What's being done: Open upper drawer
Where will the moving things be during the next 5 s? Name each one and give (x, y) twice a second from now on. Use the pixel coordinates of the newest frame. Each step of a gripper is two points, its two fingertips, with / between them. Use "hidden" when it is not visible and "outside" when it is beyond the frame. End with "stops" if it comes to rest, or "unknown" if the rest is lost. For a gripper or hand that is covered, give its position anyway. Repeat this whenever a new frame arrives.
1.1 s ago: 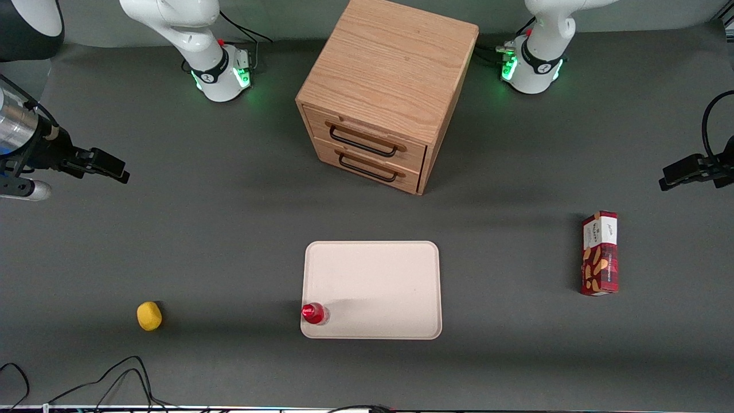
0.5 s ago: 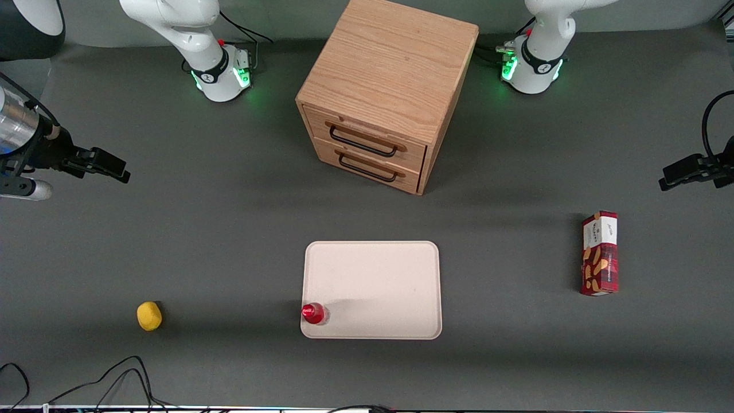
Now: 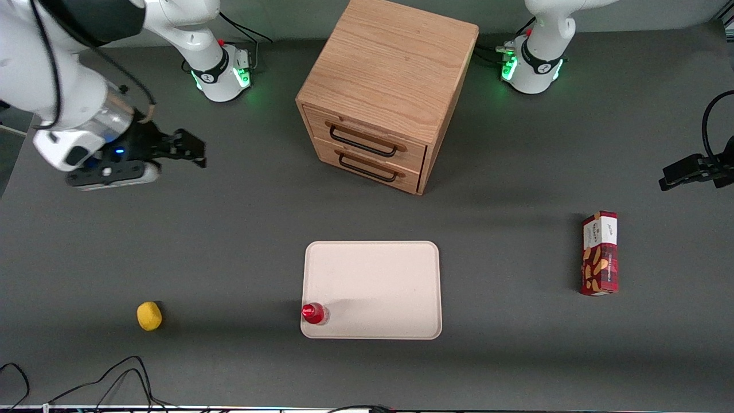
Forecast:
wooden drawer with black handle: (382, 100) (382, 100) (382, 100) (382, 100) (382, 100) (382, 100) (382, 100) (382, 100) (380, 105) (376, 115) (371, 126)
gripper: (161, 170)/(203, 164) (271, 147)/(309, 123) (304, 159)/(327, 122) (322, 162)/(340, 125) (336, 167)/(350, 131) (350, 174)/(362, 139) (352, 174)/(364, 140) (352, 178)/(364, 145) (351, 183)/(363, 150) (344, 197)/(357, 164) (337, 210)/(350, 177)

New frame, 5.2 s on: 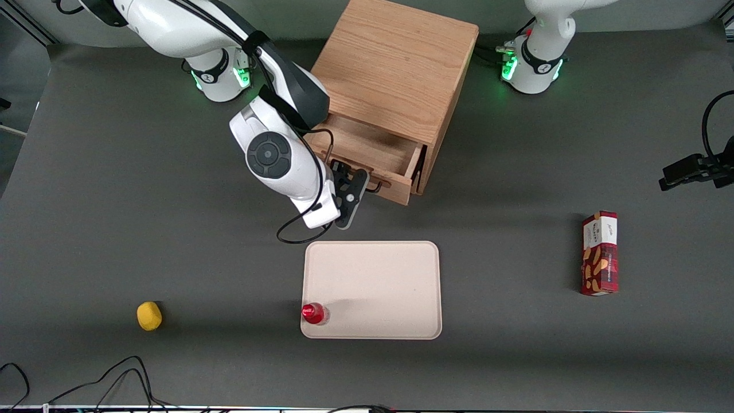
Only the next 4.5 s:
wooden drawer with black handle: (368, 131) (365, 139) (360, 150) (355, 162) (350, 172) (346, 180) stops
gripper: (333, 216)/(347, 183) (327, 228)/(342, 195) (320, 240)/(336, 207) (313, 251)/(330, 217) (301, 264)/(319, 230) (299, 271)/(317, 237) (297, 272)/(316, 239) (300, 271)/(319, 236) (242, 261)/(274, 225) (141, 213)/(181, 197)

